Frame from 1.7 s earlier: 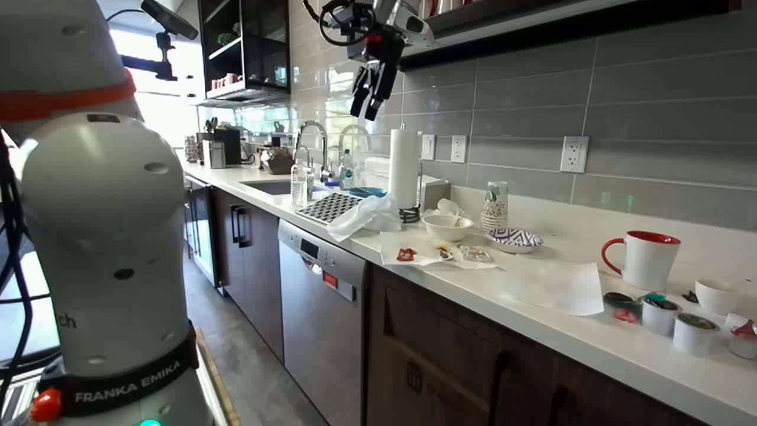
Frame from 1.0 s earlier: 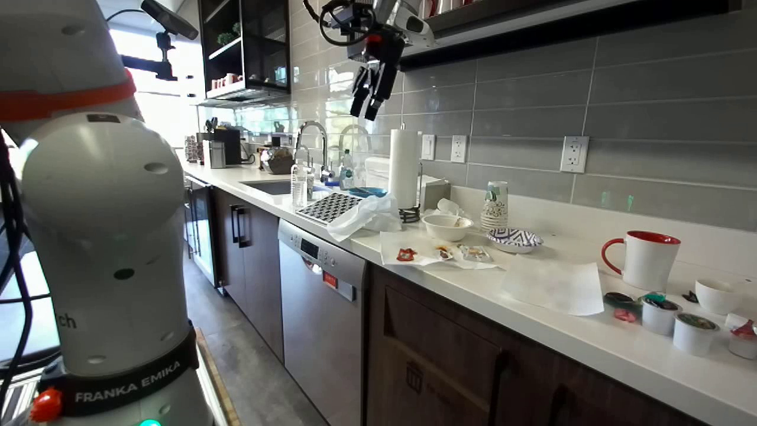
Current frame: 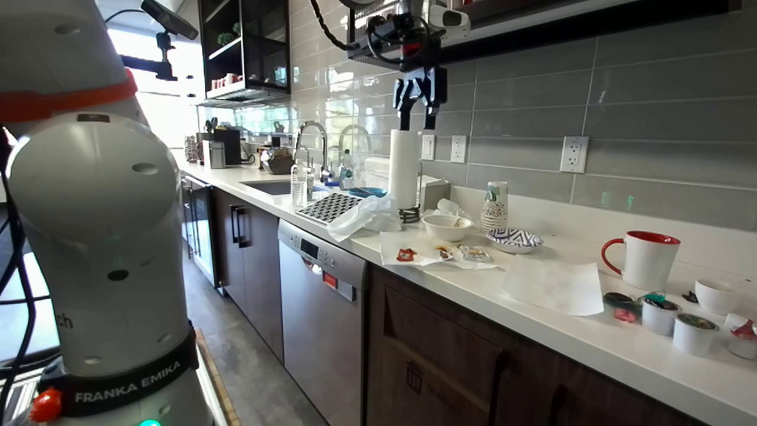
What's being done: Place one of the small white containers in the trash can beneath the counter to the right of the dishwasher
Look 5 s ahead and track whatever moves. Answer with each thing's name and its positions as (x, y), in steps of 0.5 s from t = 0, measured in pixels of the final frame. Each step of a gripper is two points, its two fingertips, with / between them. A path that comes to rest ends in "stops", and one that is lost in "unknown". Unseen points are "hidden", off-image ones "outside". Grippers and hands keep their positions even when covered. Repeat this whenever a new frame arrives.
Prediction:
gripper: (431, 129)/(407, 131) (480, 161)/(449, 157) (490, 179)/(458, 170) (522, 190)/(485, 181) (589, 225)/(540, 211) (642, 255)/(583, 235) (665, 270)/(600, 246) (730, 302)/(649, 269) (734, 311)/(657, 275) (734, 326)/(660, 286) (732, 333)/(661, 292)

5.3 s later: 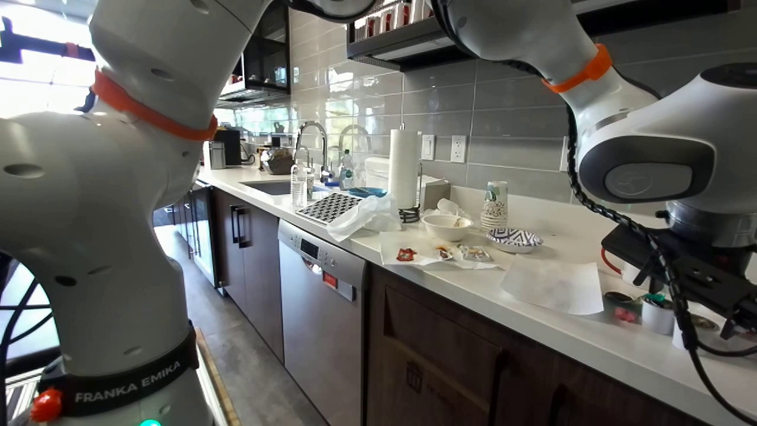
gripper: (726, 335)/(657, 294) (725, 333)/(657, 294) (724, 336)/(659, 298) (722, 343)/(659, 305) (726, 344)/(665, 308) (725, 344)/(667, 310) (722, 345)/(667, 313) (715, 341)/(669, 315) (712, 339)/(674, 317) (701, 329)/(683, 318) (695, 327)/(688, 322)

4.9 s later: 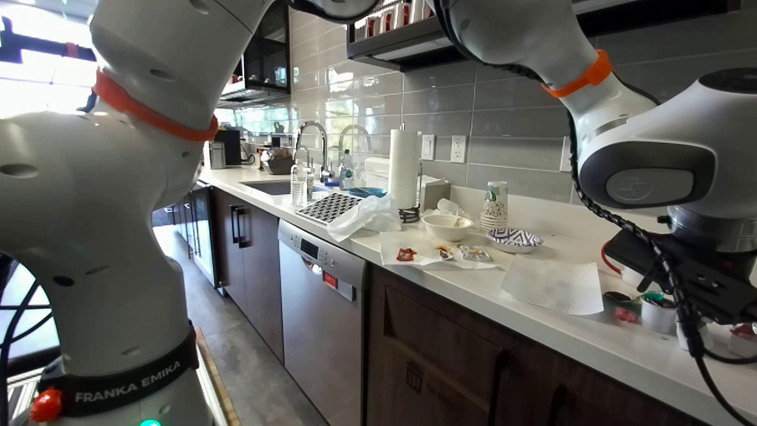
small white coffee pod: (695, 331) (668, 319) (623, 302) (557, 285) (518, 278) hidden hidden hidden hidden hidden hidden
gripper: (696, 327)/(689, 322) (670, 318)/(664, 314) (626, 298)/(620, 295) (554, 273)/(550, 269) (494, 262)/(490, 259) (444, 273)/(441, 269) (434, 287)/(431, 283) (433, 292)/(431, 288) (432, 290)/(430, 286) (406, 292)/(404, 289) (391, 312)/(389, 308)

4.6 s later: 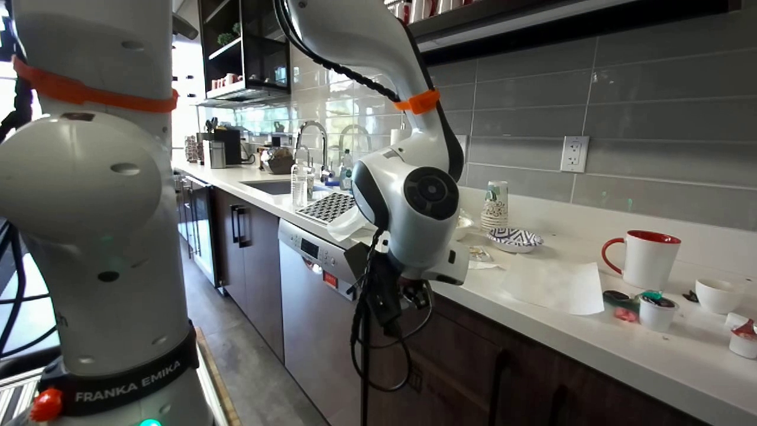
dark brown trash flap: (434, 342) (434, 342) (434, 342) (434, 342) (434, 342) (434, 342) (438, 341) (442, 338) (446, 337) stops
gripper: (401, 294)/(399, 291) (390, 317)/(387, 314) (396, 339)/(394, 335) (417, 351)/(414, 348) (435, 359)/(432, 356) (454, 369)/(451, 366) (458, 371)/(455, 368) (465, 363)/(462, 360) stops

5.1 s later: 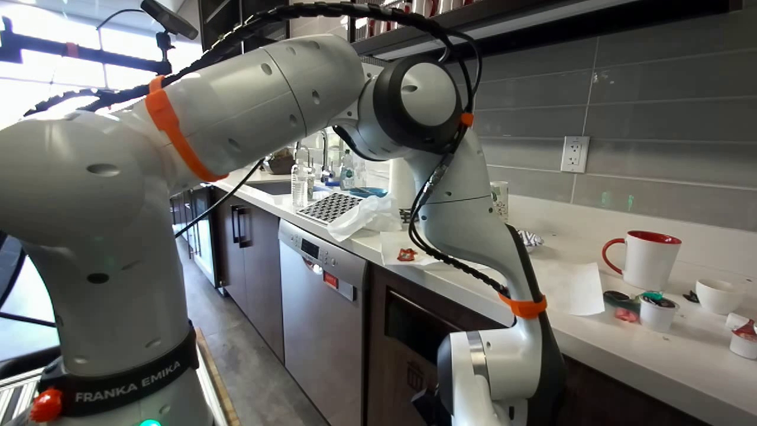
dark brown trash flap: (450, 334) (450, 334) (450, 334) (450, 333) (450, 333) (450, 333) (450, 333) (449, 333) (444, 337) (437, 341) (434, 342)
gripper: (462, 365)/(460, 362) (463, 365)/(460, 361) (463, 364)/(461, 361) (464, 362)/(462, 358) (467, 362)/(465, 358) (470, 365)/(465, 355) (471, 365)/(463, 350) (462, 353)/(462, 353) (451, 353)/(451, 352) (435, 349)/(430, 330) (421, 343)/(412, 305)

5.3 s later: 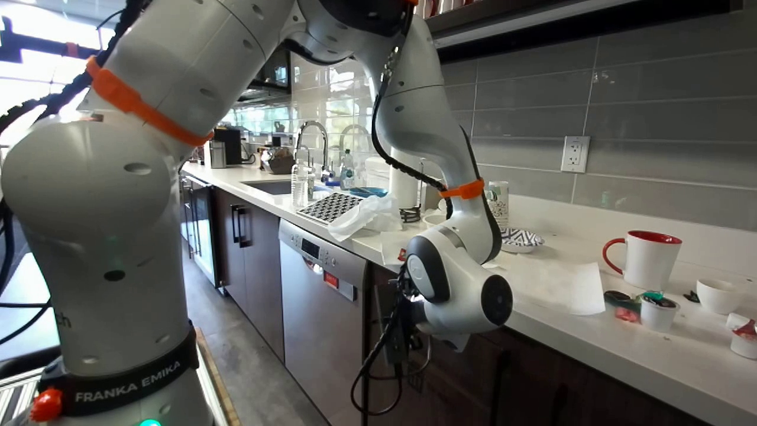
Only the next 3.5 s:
gripper: (390, 335)/(384, 297) (371, 345)/(363, 307) (376, 336)/(361, 303) (402, 313)/(377, 290) (426, 285)/(396, 270) (438, 260)/(406, 249) stops

